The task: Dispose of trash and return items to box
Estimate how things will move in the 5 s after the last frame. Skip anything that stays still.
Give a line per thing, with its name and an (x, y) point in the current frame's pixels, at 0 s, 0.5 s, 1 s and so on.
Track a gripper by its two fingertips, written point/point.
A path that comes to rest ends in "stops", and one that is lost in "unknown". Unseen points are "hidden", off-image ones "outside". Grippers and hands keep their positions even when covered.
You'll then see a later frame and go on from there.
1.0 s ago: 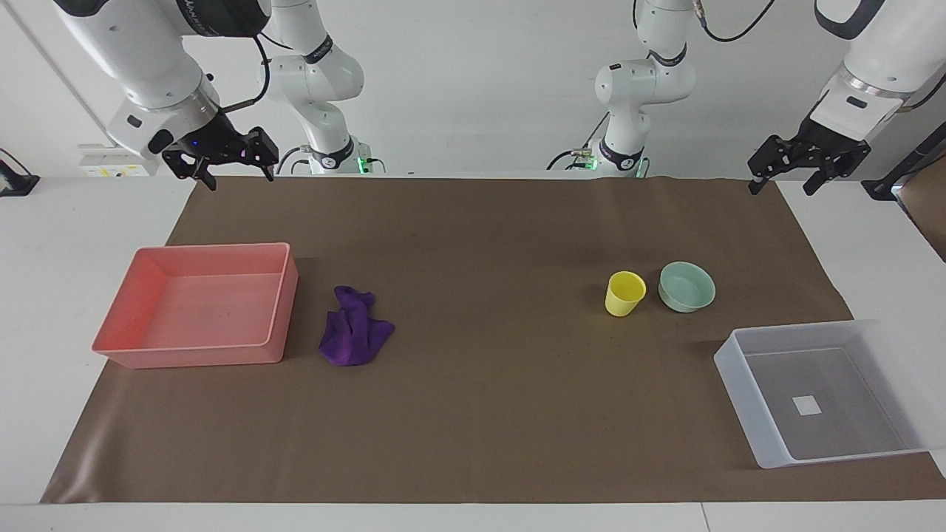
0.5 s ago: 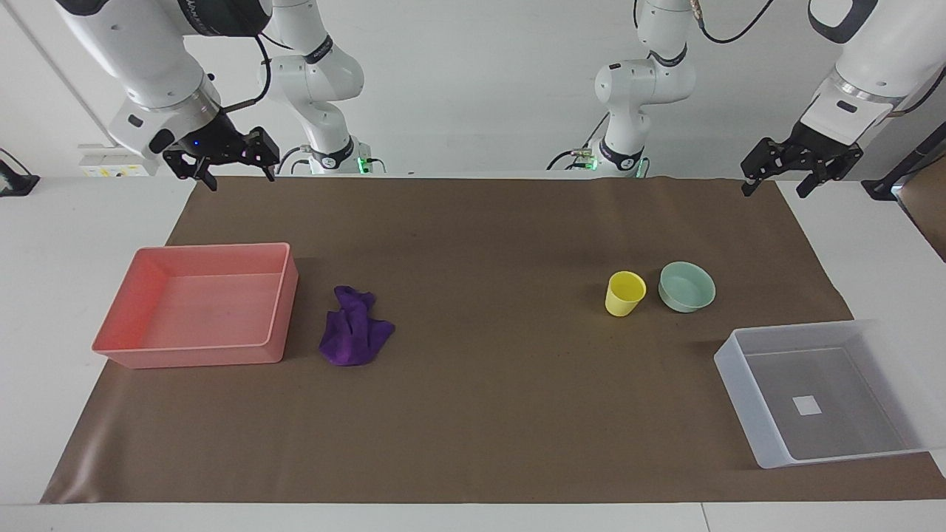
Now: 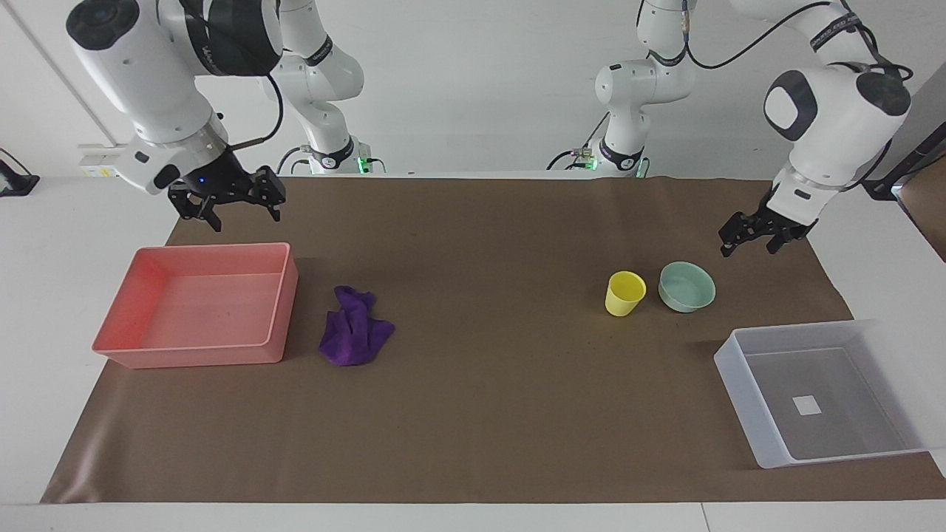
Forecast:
purple cloth: (353, 330) (353, 330) (353, 332) (353, 335) (306, 298) (226, 286) (218, 298) (232, 307) stops
pale green bowl: (686, 287) (686, 287) (686, 287) (700, 265) (800, 326) (814, 395) (805, 413) stops
robot's left gripper: (729, 253)/(771, 250) (687, 268)/(724, 265) (686, 282)/(708, 280) (717, 264)/(718, 264) (823, 316)/(824, 315) (825, 387)/(826, 386) (831, 395)/(859, 383) (715, 290)/(753, 284) (610, 285)/(646, 281) (620, 287)/(646, 284) (626, 289)/(645, 286)
robot's right gripper: (220, 226)/(275, 217) (290, 300)/(337, 289) (322, 325)/(363, 315) (347, 327)/(356, 325) (301, 286)/(306, 285) (209, 273)/(214, 272) (220, 292)/(225, 291) (205, 293)/(238, 287) (221, 275)/(267, 269) (220, 240)/(270, 236) (204, 208)/(257, 199)

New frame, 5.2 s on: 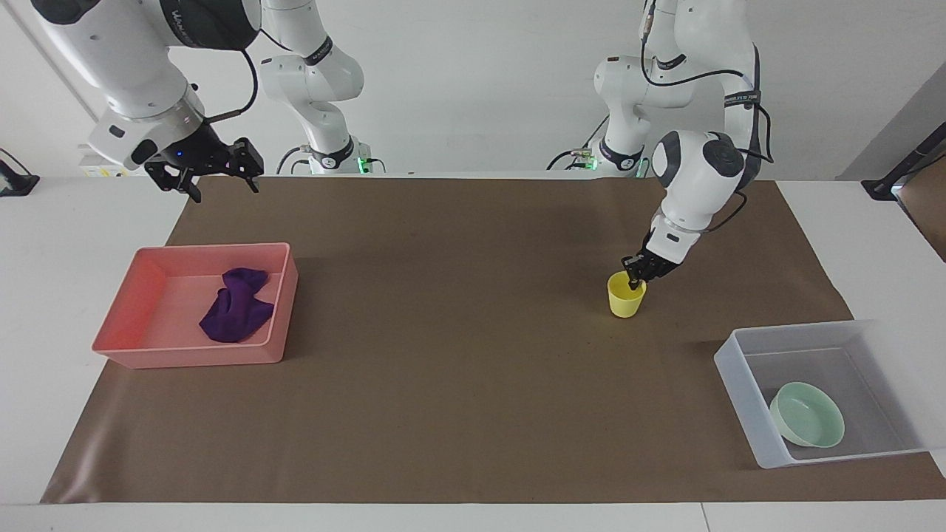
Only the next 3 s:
yellow cup: (627, 294) (655, 290) (794, 299) (839, 370) (822, 395) (818, 403) (820, 403)
robot's left gripper: (631, 289)/(640, 288) (658, 284)/(659, 284) (823, 297)/(824, 296) (855, 378)/(856, 377) (826, 380)/(829, 378) (808, 389)/(835, 372) (799, 330)/(834, 314)

